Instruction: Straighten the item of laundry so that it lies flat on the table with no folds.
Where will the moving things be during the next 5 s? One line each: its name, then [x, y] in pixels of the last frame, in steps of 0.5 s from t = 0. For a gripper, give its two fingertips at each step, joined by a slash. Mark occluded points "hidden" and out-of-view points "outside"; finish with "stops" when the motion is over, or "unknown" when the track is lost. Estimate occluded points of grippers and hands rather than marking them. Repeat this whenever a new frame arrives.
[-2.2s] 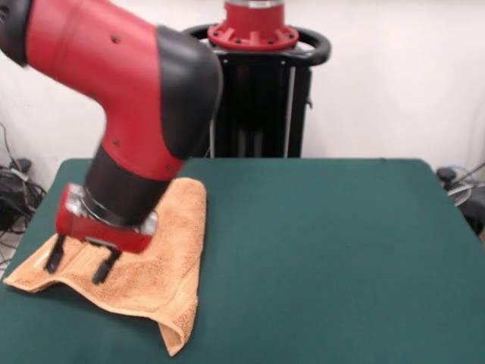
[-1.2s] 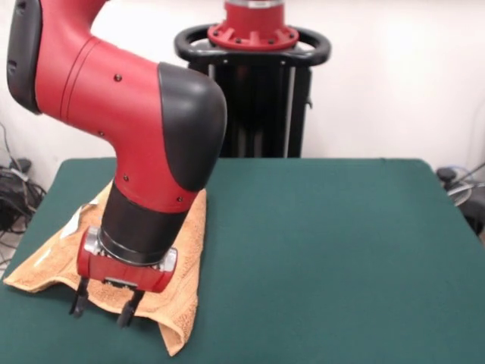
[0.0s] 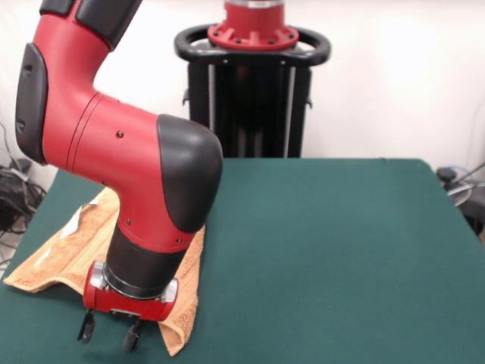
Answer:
gripper: [124, 346]/[93, 342] [126, 350]/[94, 345] [143, 273]/[113, 269] [175, 195]/[145, 195] [187, 204]/[158, 207] [195, 266]/[167, 270] [199, 290]/[173, 295] [197, 300]/[170, 304] [177, 307]/[175, 307] [175, 308]/[175, 308] [175, 281]/[175, 281]

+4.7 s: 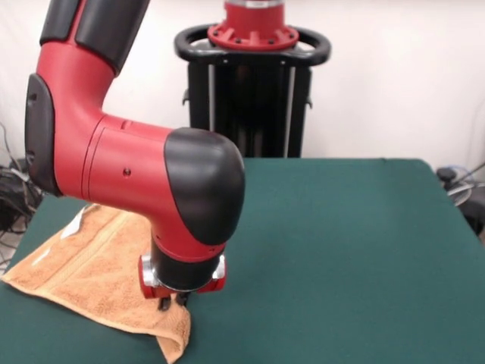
orange towel: [125, 260] [133, 247] [136, 236] [131, 228] [135, 214] [154, 151] [161, 72] [152, 18] [133, 36] [82, 168] [95, 252]
gripper: [175, 307]/[175, 307] [174, 259]/[173, 259] [160, 182]/[160, 182] [149, 145]/[149, 145] [154, 129]/[154, 129] [168, 57]/[167, 57] outside outside outside outside [106, 19]/[105, 19]

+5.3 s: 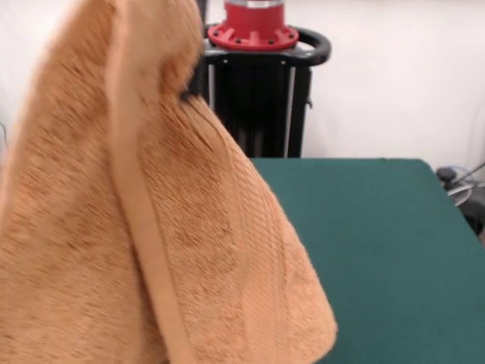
orange towel: [136, 262] [189, 309] [198, 342] [142, 344] [81, 330] [97, 318] [115, 302] [110, 283] [94, 303] [91, 344] [91, 353]
gripper: [170, 99]/[169, 98] [227, 188]/[226, 188] [216, 225]/[215, 225] [162, 244]/[162, 243] [68, 222]/[67, 222] [82, 215]/[82, 215] [136, 202]/[135, 202] [100, 176]/[100, 176] [25, 236]/[25, 236] [26, 312]/outside [61, 324]/[19, 311]

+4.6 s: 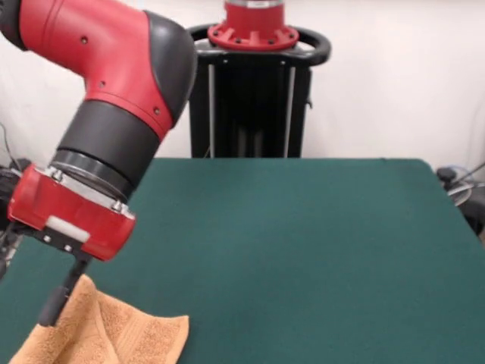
gripper: [42, 321]/outside [62, 322]/[20, 309] [85, 266]/[51, 257] [97, 123]/[66, 109] [45, 93]/[4, 72] [74, 111]/[24, 97] [180, 113]/[125, 110] [196, 204]/[138, 202] [156, 300]/[105, 297] [169, 340]/[128, 340] outside

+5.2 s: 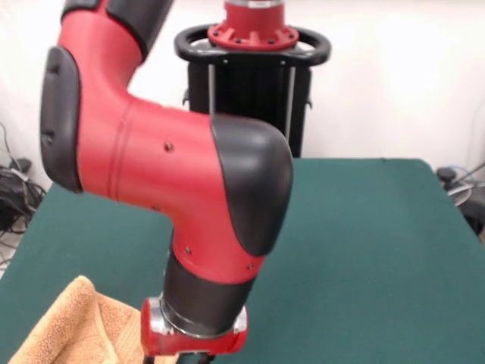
gripper: outside outside [166, 341]/[136, 344] [142, 288]/[111, 286] [132, 296]/[101, 295] [143, 301]/[115, 302] [148, 290]/[122, 291] [148, 303]/[122, 305] [142, 310]/[115, 311] [140, 313]/[124, 313] [135, 314]/[135, 314]

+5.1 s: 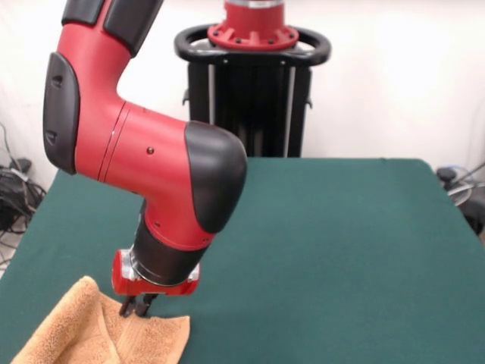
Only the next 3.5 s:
orange towel: [93, 353] [94, 353] [90, 351] [90, 338] [106, 326] [117, 315] [138, 291] [157, 265]
gripper: [135, 314]/[135, 314] [136, 313]/[136, 313] [130, 303]/[130, 303] [128, 271]/[128, 271] [161, 250]/[161, 250] [175, 241]/[175, 241] [190, 216]/[190, 216] [203, 195]/[203, 195]

